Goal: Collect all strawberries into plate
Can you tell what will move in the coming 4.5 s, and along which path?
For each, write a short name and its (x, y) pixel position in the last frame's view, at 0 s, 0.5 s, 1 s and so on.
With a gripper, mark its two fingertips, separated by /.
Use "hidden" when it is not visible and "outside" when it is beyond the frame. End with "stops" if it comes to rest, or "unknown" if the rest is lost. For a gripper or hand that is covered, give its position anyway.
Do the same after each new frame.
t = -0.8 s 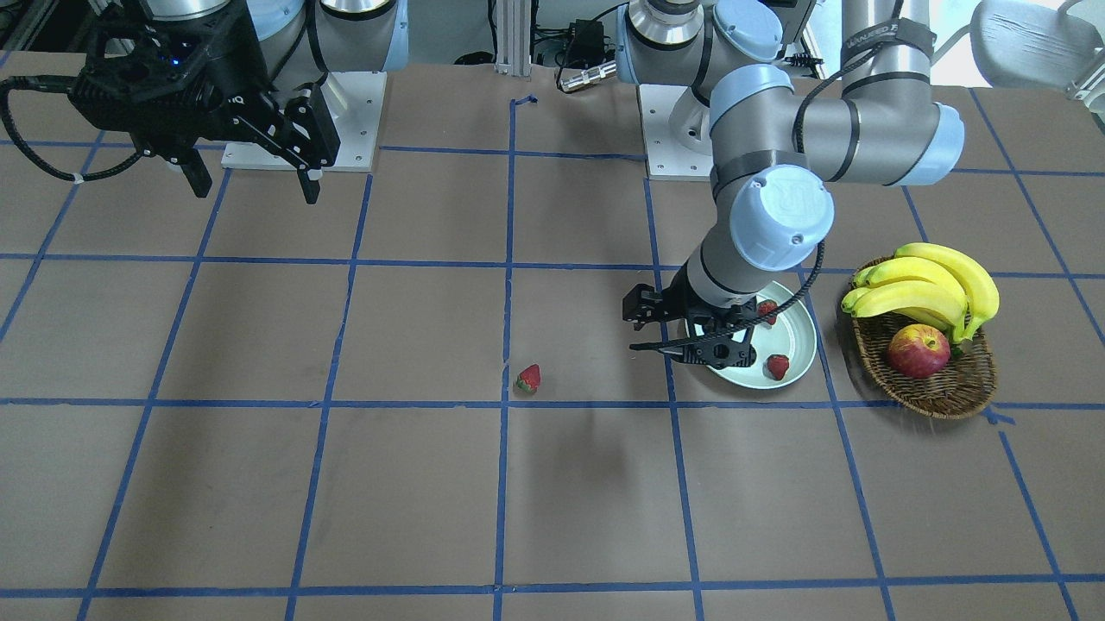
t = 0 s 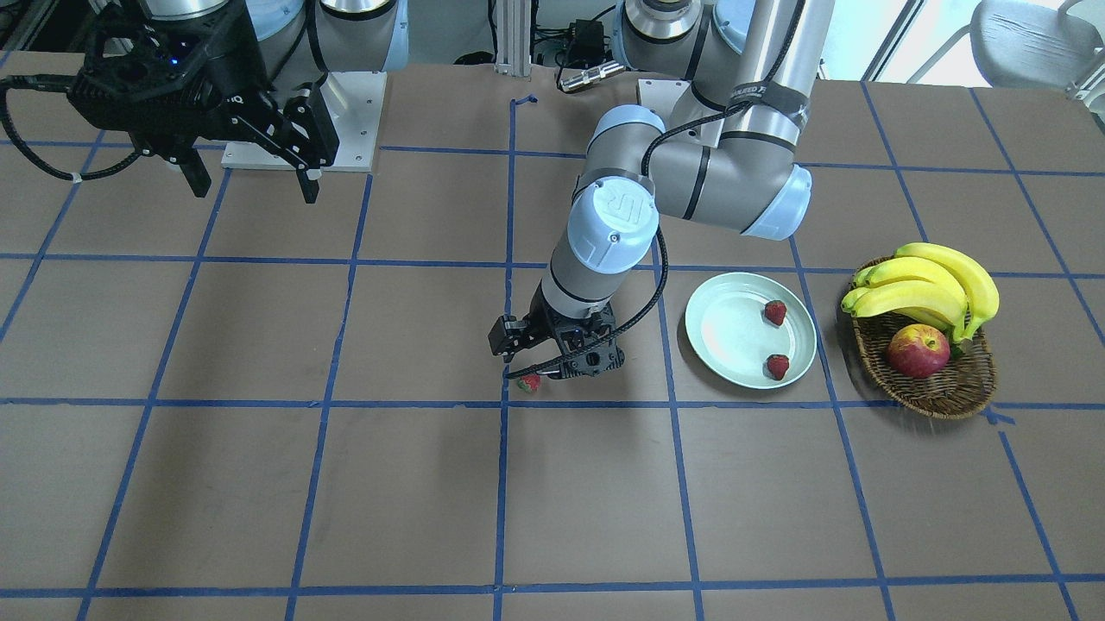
red strawberry: (528, 378) (530, 378) (548, 372) (569, 365) (590, 360) (668, 357) (737, 353) (760, 352) stops
robot's left gripper: (566, 345)/(507, 357) (548, 366)/(497, 380) (533, 376)/(508, 383) (553, 375)/(532, 378) (633, 359)/(610, 358) (737, 343)/(715, 344) (757, 335)/(721, 336) (806, 337)/(740, 339) (829, 293)/(748, 291) (829, 229)/(741, 224)

